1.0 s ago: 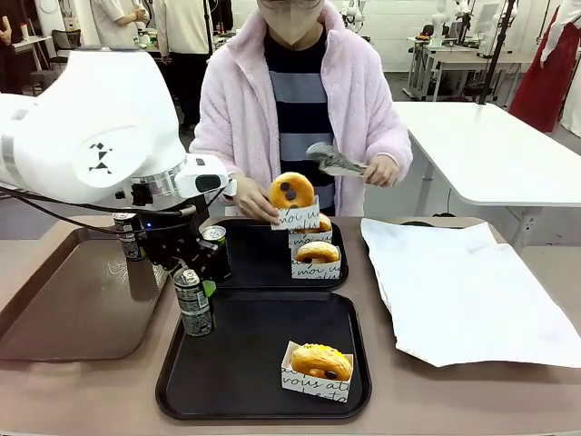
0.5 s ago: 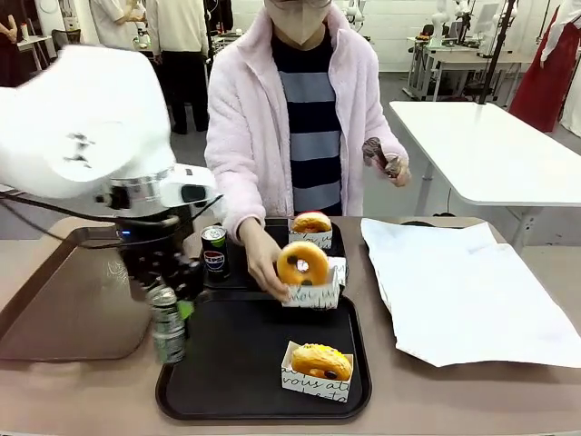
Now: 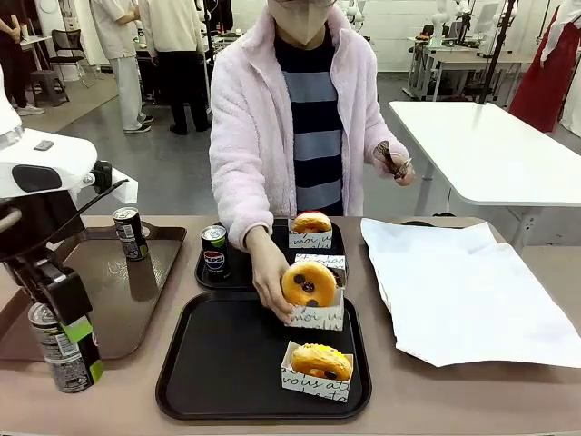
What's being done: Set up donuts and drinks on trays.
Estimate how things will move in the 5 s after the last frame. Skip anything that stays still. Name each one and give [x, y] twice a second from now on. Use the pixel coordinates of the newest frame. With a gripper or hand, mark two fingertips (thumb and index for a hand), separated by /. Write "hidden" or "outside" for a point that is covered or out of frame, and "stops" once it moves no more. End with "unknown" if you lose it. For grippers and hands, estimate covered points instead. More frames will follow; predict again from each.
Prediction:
black Pepsi can: [66, 347] [98, 342] [169, 333] [200, 338] stops
golden donut in paper box: [312, 296] [320, 321] stops
metal tongs: [391, 161] [387, 165] [358, 173] [336, 174] [332, 173] [342, 176] [349, 182] [349, 180] [351, 178] [353, 176] [356, 176]
hand on the left: [290, 280]/[293, 312] [291, 296]/[283, 321] [257, 190]/[258, 198] [223, 186]/[225, 193] [221, 188]/[221, 195] [227, 183]/[225, 194] [235, 187]/[237, 194] [235, 186]/[237, 193] [235, 185]/[237, 192] [232, 184]/[234, 192] [228, 184]/[229, 192]
hand on the right: [399, 165]/[396, 178] [394, 169]/[392, 182] [366, 180]/[365, 192] [342, 183]/[340, 193] [337, 183]/[334, 193] [344, 183]/[340, 195] [350, 187]/[344, 198] [350, 186]/[345, 198] [351, 185]/[346, 196] stops
robot's left gripper: [81, 335]/[59, 315] [109, 333]/[87, 314] [181, 328]/[158, 311] [212, 334]/[190, 318] [218, 332]/[192, 314] [214, 305]/[177, 281] [181, 275]/[134, 254] [188, 280]/[142, 259] [187, 278]/[141, 258] [83, 241]/[30, 237] [7, 218]/outside

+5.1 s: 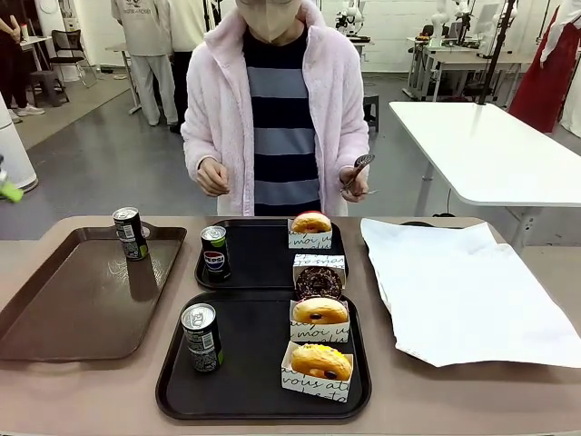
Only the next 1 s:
robot's left gripper: [13, 207]/outside outside outside

